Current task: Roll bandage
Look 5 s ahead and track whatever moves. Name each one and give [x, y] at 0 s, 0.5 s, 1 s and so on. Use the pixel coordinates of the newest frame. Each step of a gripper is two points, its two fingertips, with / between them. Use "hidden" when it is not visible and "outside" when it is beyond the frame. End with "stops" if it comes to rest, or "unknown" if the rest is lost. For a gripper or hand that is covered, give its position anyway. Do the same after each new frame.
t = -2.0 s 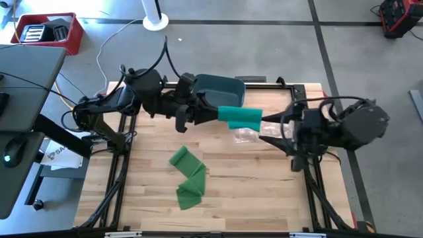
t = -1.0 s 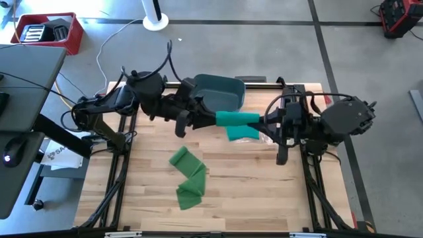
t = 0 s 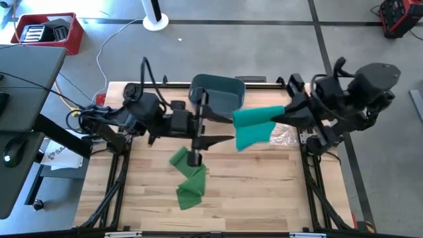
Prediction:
teal bandage roll: [256, 126] [254, 119] [253, 122] [251, 124] [251, 125] [251, 126] [252, 127] [244, 128] [236, 123] [228, 109] [226, 106]
robot's left gripper: [235, 122]/[234, 136] [229, 119]/[232, 134] [233, 119]/[236, 133] [230, 124]/[233, 137] [229, 124]/[232, 137] [229, 123]/[232, 136] [230, 126]/[232, 138] [231, 127]/[234, 139] [230, 126]/[230, 127] [215, 108]/[215, 109] [216, 116]/[216, 116]
robot's right gripper: [273, 119]/[273, 119] [270, 115]/[270, 115] [266, 119]/[266, 119] [264, 121]/[264, 121] [264, 121]/[264, 121] [263, 124]/[263, 124] [260, 123]/[260, 123] [251, 128]/[251, 128] [250, 128]/[249, 125] [253, 124]/[253, 114] [237, 120]/[238, 110]

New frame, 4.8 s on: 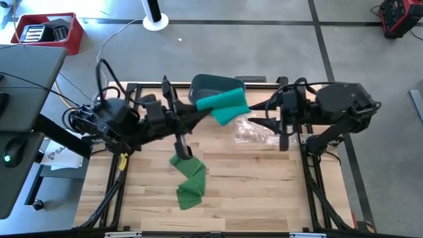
teal bandage roll: [225, 104] [227, 109] [228, 113] [229, 115] [223, 110] [215, 107] [218, 107] [228, 110] [214, 134] [226, 121] [225, 93]
robot's left gripper: [213, 107]/[213, 107] [216, 115]/[216, 116] [217, 116]/[217, 116] [218, 114]/[218, 114] [208, 102]/[208, 103] [195, 91]/[195, 92] [202, 102]/[202, 102] [215, 108]/[215, 109] [204, 132]/[203, 132] [211, 113]/[210, 113] [209, 85]/[209, 86]
robot's right gripper: [248, 119]/[248, 109] [243, 129]/[242, 120] [243, 119]/[243, 105] [227, 126]/[225, 115] [224, 124]/[224, 124] [221, 137]/[221, 137] [224, 127]/[225, 120] [243, 120]/[243, 109] [228, 129]/[229, 116] [241, 142]/[245, 130] [233, 154]/[234, 140]

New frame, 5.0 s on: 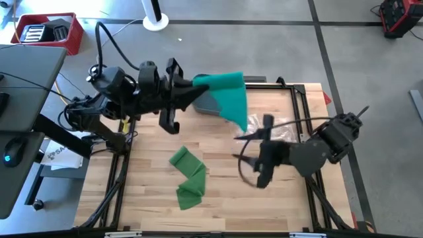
teal bandage roll: [225, 93] [224, 88] [224, 85] [222, 89] [221, 91] [219, 98] [216, 104] [216, 108] [221, 109] [225, 110] [230, 116]
robot's left gripper: [209, 85]/[209, 86] [209, 80]/[209, 80] [210, 82]/[210, 82] [211, 86]/[211, 86] [207, 83]/[207, 84] [204, 93]/[204, 93] [204, 95]/[204, 96] [206, 91]/[206, 91] [212, 95]/[212, 96] [213, 117]/[213, 117] [220, 113]/[220, 114]
robot's right gripper: [233, 154]/[234, 140] [229, 130]/[229, 122] [232, 104]/[232, 97] [231, 100]/[232, 94] [228, 133]/[229, 131] [246, 127]/[251, 116] [236, 122]/[241, 110] [222, 135]/[222, 134] [230, 153]/[230, 153] [243, 110]/[243, 110] [245, 131]/[245, 131]

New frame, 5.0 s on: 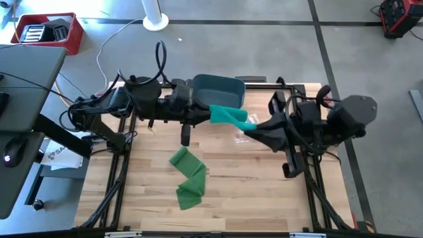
robot's left gripper: [220, 113]/[220, 114] [227, 131]/[227, 131] [225, 134]/[225, 134] [219, 120]/[219, 120] [216, 113]/[216, 114] [216, 113]/[216, 114] [215, 114]/[215, 115] [195, 109]/[192, 117] [210, 119]/[211, 132] [216, 119]/[216, 132] [219, 112]/[220, 122]
robot's right gripper: [245, 131]/[245, 131] [249, 99]/[249, 99] [245, 112]/[245, 112] [243, 134]/[246, 125] [248, 140]/[250, 129] [239, 133]/[241, 121] [234, 125]/[235, 123] [248, 126]/[248, 126] [249, 122]/[249, 122] [247, 117]/[247, 117] [239, 119]/[239, 119]

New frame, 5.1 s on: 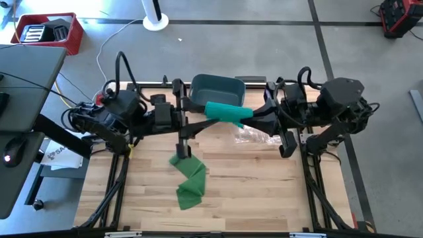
teal bandage roll: [229, 113] [218, 99] [211, 92] [213, 95] [214, 98] [216, 101] [217, 103] [219, 107] [220, 117] [221, 130] [220, 133]
robot's left gripper: [219, 111]/[220, 120] [214, 108]/[214, 108] [199, 95]/[199, 96] [204, 99]/[204, 100] [203, 99]/[203, 99] [202, 100]/[202, 100] [201, 95]/[201, 95] [212, 113]/[212, 113] [212, 130]/[212, 130] [209, 140]/[209, 140] [209, 140]/[209, 140]
robot's right gripper: [239, 120]/[239, 120] [245, 125]/[243, 116] [234, 122]/[236, 111] [219, 127]/[219, 116] [218, 127]/[219, 114] [220, 102]/[222, 98] [217, 139]/[217, 139] [223, 101]/[223, 101] [219, 110]/[220, 106] [223, 116]/[227, 111] [224, 126]/[227, 120]

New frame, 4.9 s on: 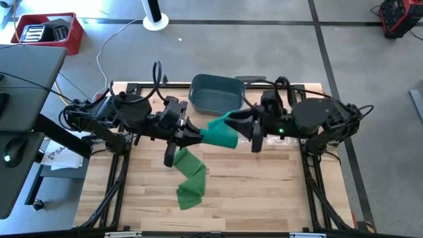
teal bandage roll: [220, 132] [220, 137] [221, 139] [221, 138] [221, 135] [222, 135] [222, 135] [223, 139] [224, 148] stops
robot's left gripper: [209, 140]/[209, 140] [211, 139]/[211, 140] [211, 139]/[211, 139] [213, 135]/[213, 135] [211, 134]/[211, 135] [208, 148]/[208, 148] [210, 141]/[210, 141] [214, 144]/[214, 144] stops
robot's right gripper: [226, 121]/[228, 115] [227, 117]/[230, 113] [242, 130]/[242, 123] [221, 141]/[222, 133] [221, 128]/[221, 128] [234, 100]/[234, 100] [220, 121]/[220, 121] [222, 122]/[222, 122] [225, 143]/[227, 135] [243, 141]/[245, 133] [254, 154]/[255, 143]

